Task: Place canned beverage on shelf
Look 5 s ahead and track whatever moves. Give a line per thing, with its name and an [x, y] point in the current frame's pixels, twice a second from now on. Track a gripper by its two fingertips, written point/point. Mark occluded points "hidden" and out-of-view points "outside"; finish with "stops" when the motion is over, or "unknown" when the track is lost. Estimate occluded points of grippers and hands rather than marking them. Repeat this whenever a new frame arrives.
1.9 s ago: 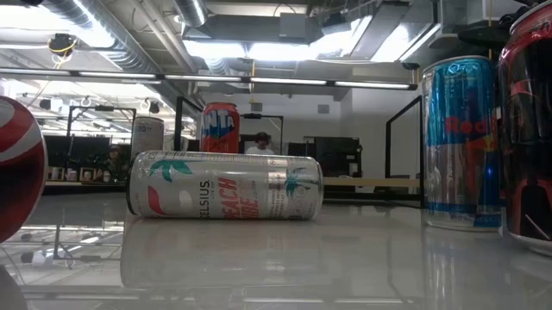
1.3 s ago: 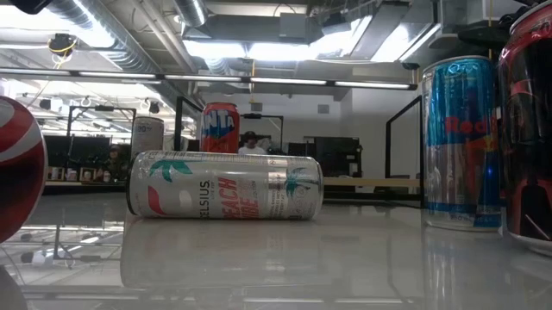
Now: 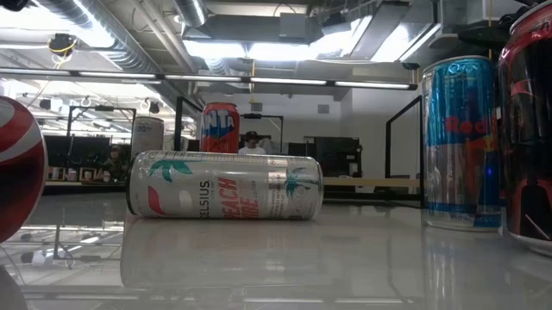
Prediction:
orange Fanta can: hidden hidden hidden hidden hidden hidden [81, 85] [116, 69] [169, 42] [235, 22] [257, 62]
left gripper: outside outside outside outside outside outside [87, 51]/[80, 63] [116, 37]/[109, 50] [139, 34]/[130, 46] outside [256, 45]/[248, 53]

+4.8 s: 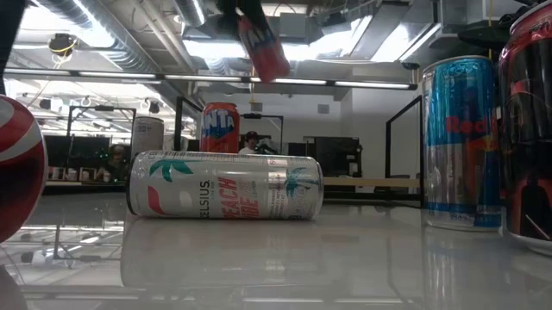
orange Fanta can: [262, 46] [249, 85] [238, 103] [225, 115] [220, 126] [219, 128] [222, 132] [226, 137] [228, 140] stops
left gripper: [260, 28]/[253, 37] [249, 71]/[242, 76] [240, 90]/[233, 95] [228, 98]/[223, 103] [220, 107]/[217, 112] [218, 110]/[216, 115] [221, 114]/[218, 119] [223, 119]/[221, 123] stops

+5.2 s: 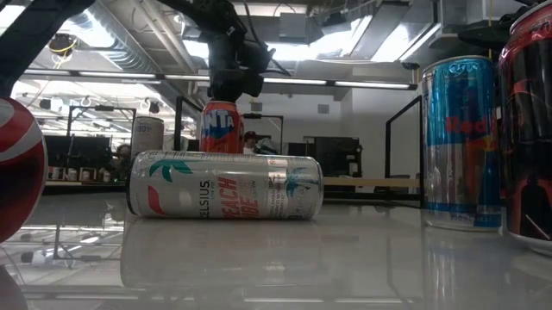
left gripper: [224, 120]/[223, 127] [229, 111]/[227, 120] [252, 87]/[261, 78] [259, 64]/[262, 62] [239, 81]/[241, 81] [220, 129]/[222, 129] [218, 140]/[219, 140] [216, 150]/[218, 150] [219, 151]/[220, 151] [213, 150]/[215, 150] [212, 150]/[214, 150]

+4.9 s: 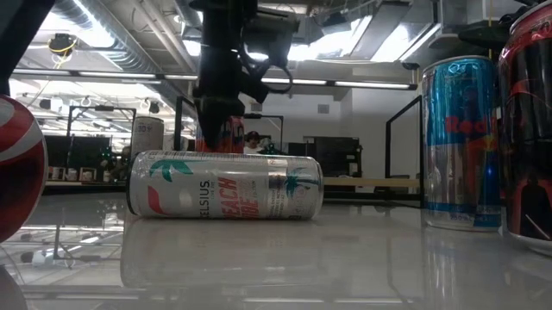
left gripper: [210, 150]/[212, 150] [217, 150]/[219, 150] [228, 145]/[230, 145] [256, 121]/[257, 121] [249, 122]/[251, 122] [245, 122]/[247, 122] [243, 120]/[245, 120] [250, 107]/[252, 107] [236, 107]/[238, 107] [217, 110]/[219, 110] [210, 111]/[211, 111]

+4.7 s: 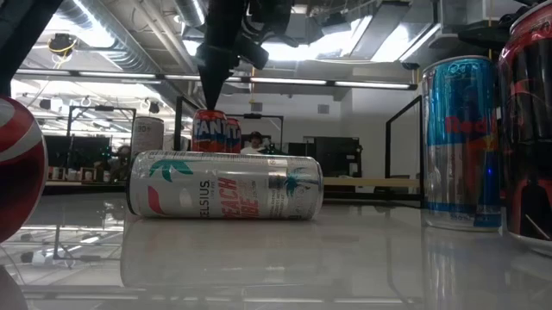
left gripper: [210, 111]/[211, 111] [210, 111]/[211, 111] [208, 113]/[210, 113] [206, 115]/[208, 115] [210, 114]/[212, 114] [209, 94]/[211, 94] [180, 58]/[181, 58] [151, 77]/[153, 76] [153, 79]/[155, 78] [175, 112]/[178, 111] [185, 126]/[189, 125]

